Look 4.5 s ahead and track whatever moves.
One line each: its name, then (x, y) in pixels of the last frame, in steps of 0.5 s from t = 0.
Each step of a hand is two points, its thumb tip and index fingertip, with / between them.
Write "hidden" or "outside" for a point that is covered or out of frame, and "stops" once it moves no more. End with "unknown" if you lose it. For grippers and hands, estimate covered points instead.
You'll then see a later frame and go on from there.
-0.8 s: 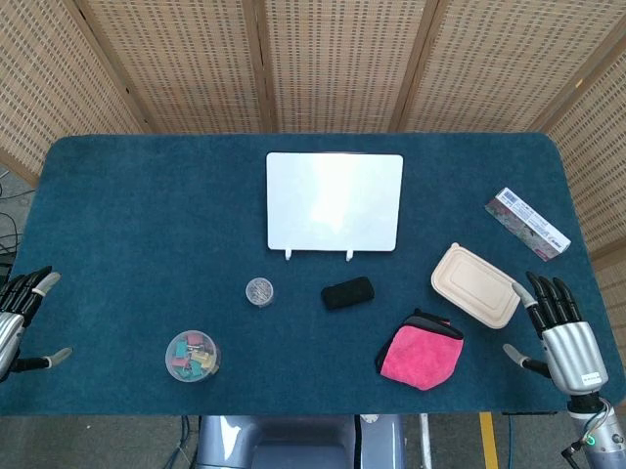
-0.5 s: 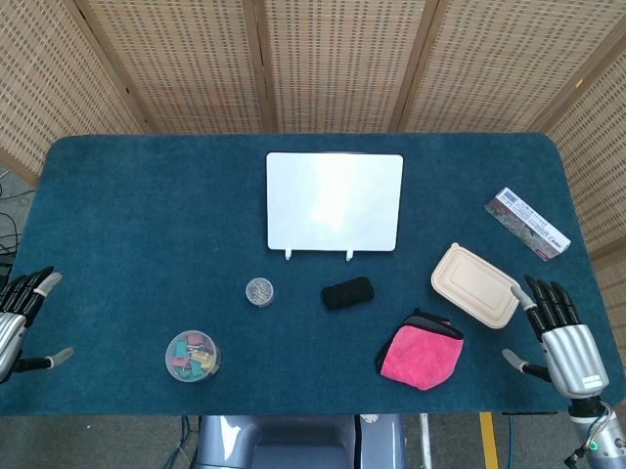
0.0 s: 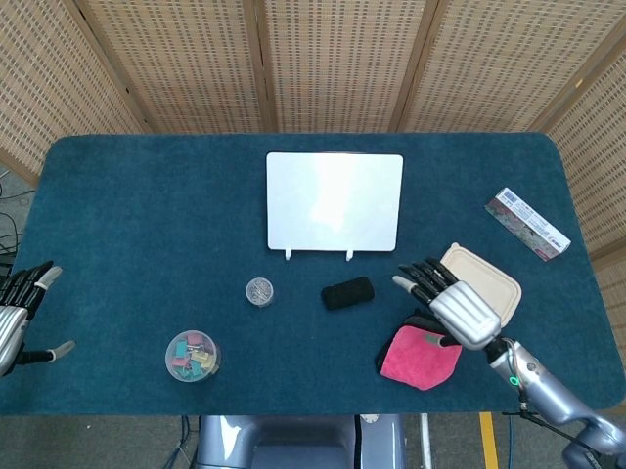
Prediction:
black board eraser: (347, 293) (347, 293) (347, 293) (346, 296) (334, 264) (329, 242) (328, 228) stops
left robot hand: (74, 343)/(62, 269) (76, 334)/(65, 262) stops
right robot hand: (425, 337)/(393, 278) (373, 318)/(336, 276) (360, 312)/(328, 276) (352, 310)/(326, 280) (338, 278)/(319, 248) (332, 257)/(314, 226) (330, 243)/(313, 212) (331, 243)/(308, 200) (338, 240)/(313, 190) (343, 238)/(318, 185)

